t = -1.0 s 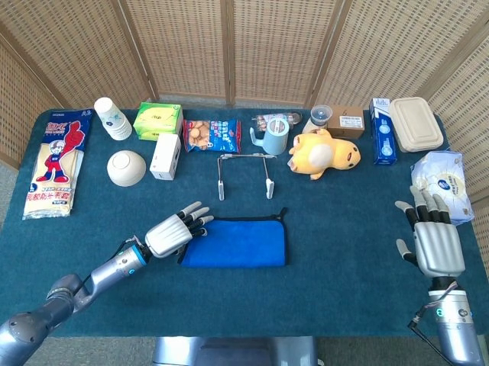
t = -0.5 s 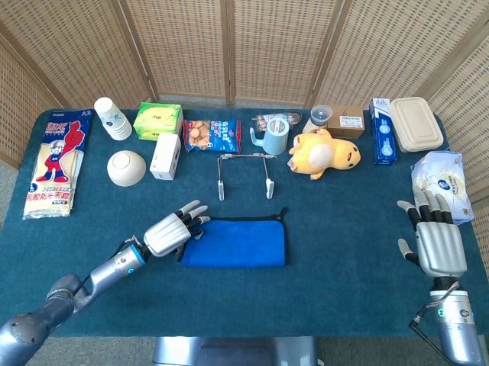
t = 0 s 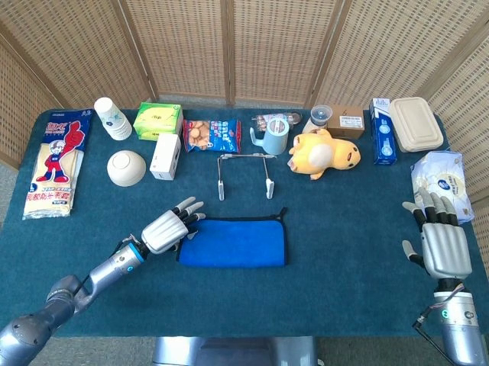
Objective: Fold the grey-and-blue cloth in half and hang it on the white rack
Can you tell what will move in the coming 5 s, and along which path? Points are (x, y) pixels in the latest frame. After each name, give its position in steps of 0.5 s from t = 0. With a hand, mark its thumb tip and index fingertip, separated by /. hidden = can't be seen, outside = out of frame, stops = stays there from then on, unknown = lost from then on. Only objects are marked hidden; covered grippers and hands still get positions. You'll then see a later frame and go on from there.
blue cloth with dark trim: (233, 242) (234, 240) (235, 237) (230, 222) (237, 200) (248, 180) (251, 166) (250, 156) (244, 156) (246, 157) (248, 157)
left robot hand: (189, 238)/(197, 232) (192, 234)/(199, 227) (198, 224)/(204, 219) (211, 203)/(216, 198) (227, 177)/(232, 170) (239, 154)/(244, 146) (240, 138)/(245, 130) (237, 126)/(241, 117) (228, 120)/(231, 112) (238, 118)/(240, 110) (247, 116)/(250, 108)
right robot hand: (405, 242)/(403, 204) (408, 244)/(408, 206) (412, 245)/(414, 207) (419, 247)/(423, 210) (423, 250)/(429, 213) (426, 254)/(432, 217) (428, 257)/(436, 221) (430, 259)/(439, 223) (437, 263)/(446, 226) (440, 265)/(449, 228) (443, 265)/(453, 229)

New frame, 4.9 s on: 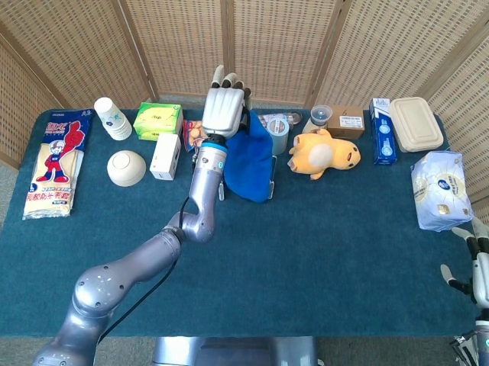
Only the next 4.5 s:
blue cloth with dark trim: (248, 158) (249, 152) (248, 156) (248, 158) (248, 168) stops
left robot hand: (247, 117)/(249, 108) (249, 114)/(251, 106) (247, 120)/(249, 113) (248, 127)/(252, 86) (243, 126)/(249, 71) (226, 118)/(223, 60) (201, 142)/(196, 81) (131, 199)/(122, 140) (95, 255)/(90, 196) (66, 286)/(60, 233)
right robot hand: (443, 265)/(452, 229) (445, 265)/(455, 228) (445, 264)/(457, 226) (445, 263)/(457, 226) (445, 263)/(457, 226) (444, 255)/(456, 216) (438, 243)/(447, 202) (430, 242)/(438, 198) (429, 251)/(437, 205) (431, 262)/(439, 218)

